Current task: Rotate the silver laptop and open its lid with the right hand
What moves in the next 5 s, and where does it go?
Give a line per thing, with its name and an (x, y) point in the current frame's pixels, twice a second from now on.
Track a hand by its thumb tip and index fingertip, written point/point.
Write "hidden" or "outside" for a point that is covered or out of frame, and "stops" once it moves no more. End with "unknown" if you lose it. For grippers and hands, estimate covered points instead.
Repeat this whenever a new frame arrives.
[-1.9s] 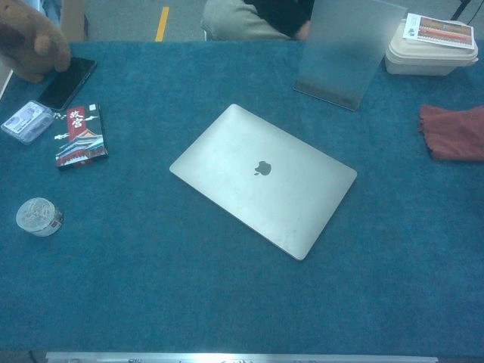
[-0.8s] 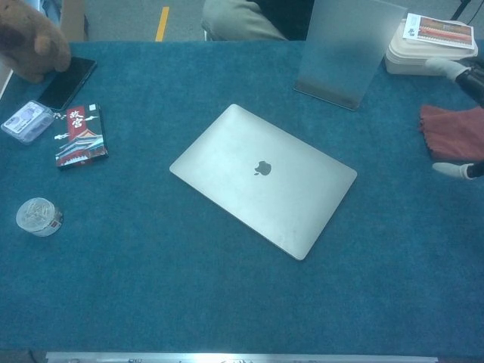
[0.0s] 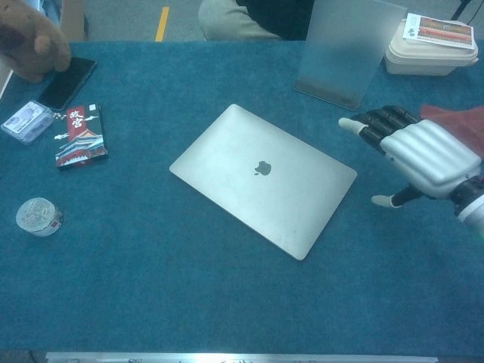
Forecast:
silver laptop: (263, 179) (263, 179) (263, 179) (253, 175) (237, 169) stops
right robot hand: (373, 199)/(340, 122) (346, 209)/(311, 139) (338, 211)/(303, 144) (323, 209)/(288, 146) (301, 205)/(267, 142) (302, 196)/(275, 126) (290, 124)/(267, 85) (256, 98)/(241, 67) (243, 101)/(232, 72) (241, 104)/(235, 76) (236, 111)/(230, 85)

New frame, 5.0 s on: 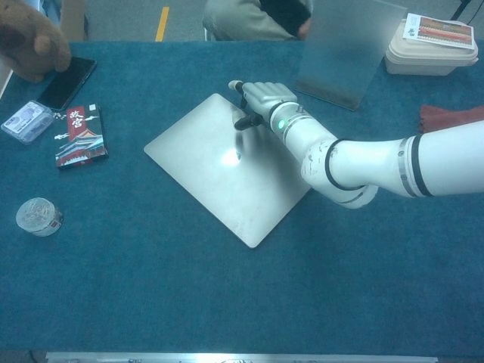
silver laptop: (234, 168) (231, 171) (219, 178) (208, 185) (198, 192) (198, 192) (198, 193) (194, 198) (192, 203) stops
right robot hand: (236, 111)/(230, 85) (228, 116)/(222, 89) (209, 122)/(200, 95) (189, 128)/(180, 101) (170, 135)/(160, 108) (170, 132)/(160, 103) (172, 139)/(163, 112) (167, 146)/(155, 120) (155, 145)/(145, 113) (149, 159)/(134, 111) (162, 215)/(117, 148)

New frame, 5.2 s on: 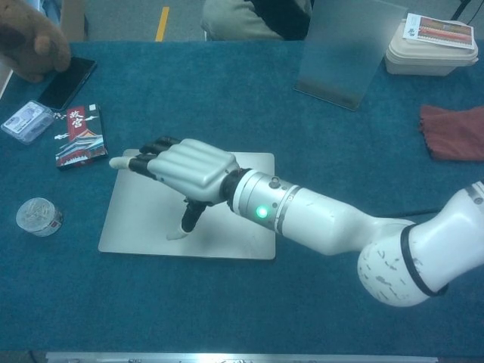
silver laptop: (191, 205) (191, 205) (191, 205) (191, 205) (191, 204) (190, 198) (188, 189) (186, 182) (187, 177) (189, 174) (190, 172)
right robot hand: (167, 237)/(110, 163) (158, 262)/(95, 198) (172, 260)/(115, 202) (174, 261)/(118, 205) (174, 259)/(121, 207) (170, 250)/(122, 207) (163, 232)/(119, 200) (159, 216)/(113, 183) (160, 199)/(113, 166) (163, 188)/(116, 154) (166, 179)/(120, 144)

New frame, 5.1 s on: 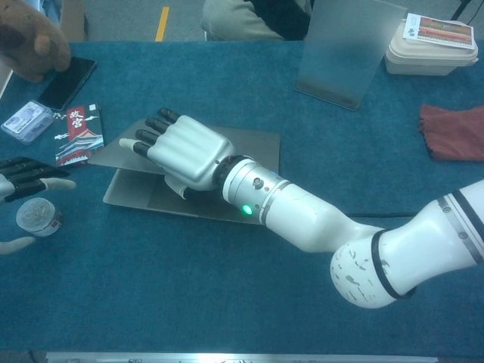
silver laptop: (191, 172) (191, 172) (192, 172) (192, 173) (194, 173) (196, 160) (196, 136) (199, 123) stops
right robot hand: (166, 177)/(120, 142) (166, 174)/(119, 138) (165, 170)/(119, 135) (167, 168)/(121, 132) (172, 156)/(129, 117) (186, 115)/(146, 71) (206, 72)/(173, 26) (229, 46)/(201, 1) (237, 32)/(212, 0) (289, 28)/(270, 0) (408, 55)/(398, 0)
left robot hand: (34, 240)/(75, 185) (64, 245)/(104, 195) (78, 248)/(118, 202) (88, 249)/(127, 204) (90, 253)/(129, 208) (91, 255)/(130, 210) (92, 256)/(131, 212) (93, 257)/(131, 213) (85, 247)/(123, 201) (63, 212)/(96, 160) outside

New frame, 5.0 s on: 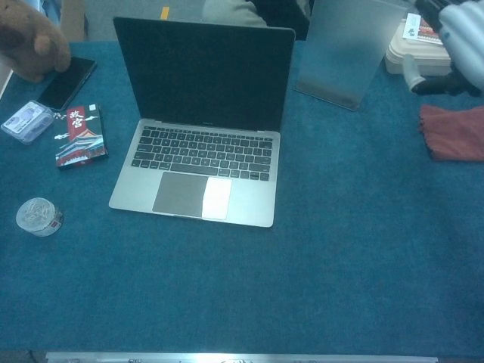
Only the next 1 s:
right robot hand: (408, 55)/(398, 0) (428, 110)/(415, 47) (463, 132)/(452, 65)

